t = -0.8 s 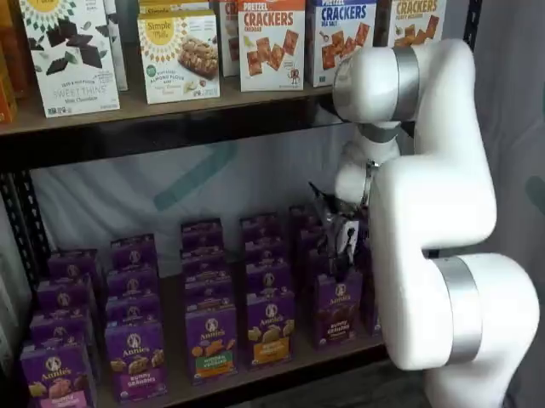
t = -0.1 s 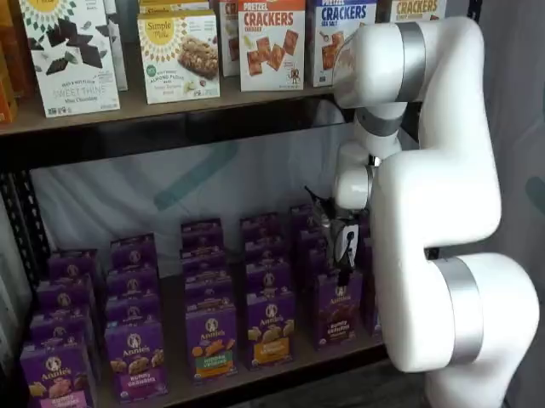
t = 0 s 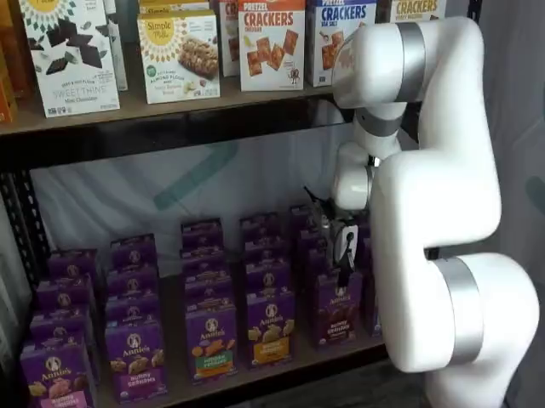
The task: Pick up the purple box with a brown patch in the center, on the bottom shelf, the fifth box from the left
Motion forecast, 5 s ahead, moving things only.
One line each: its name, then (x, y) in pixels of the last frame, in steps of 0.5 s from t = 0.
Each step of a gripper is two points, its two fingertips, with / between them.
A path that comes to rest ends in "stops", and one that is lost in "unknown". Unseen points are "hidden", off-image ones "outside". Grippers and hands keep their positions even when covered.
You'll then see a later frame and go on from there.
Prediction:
gripper: (342, 286)/(334, 271) (342, 286)/(333, 271) (344, 288)/(335, 273) (345, 292)/(336, 277) (345, 297)/(336, 281) (343, 300)/(335, 286) (339, 303)/(334, 292) (339, 302)/(334, 292) stops

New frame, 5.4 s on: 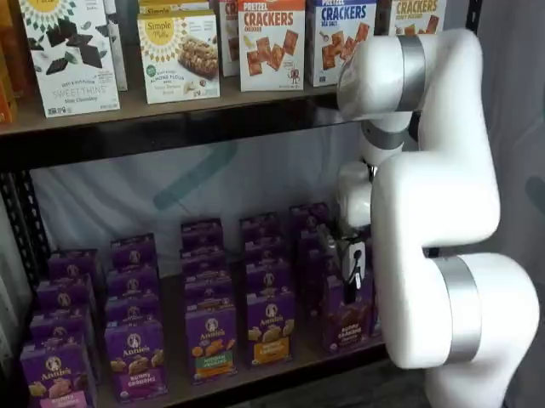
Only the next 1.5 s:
purple chocolate Bunny Grahams box: (347, 313) (353, 319) (356, 323) (357, 323)
gripper: (349, 303)/(345, 296) (356, 307)/(352, 299) (360, 311)/(355, 303) (362, 311)/(356, 303)

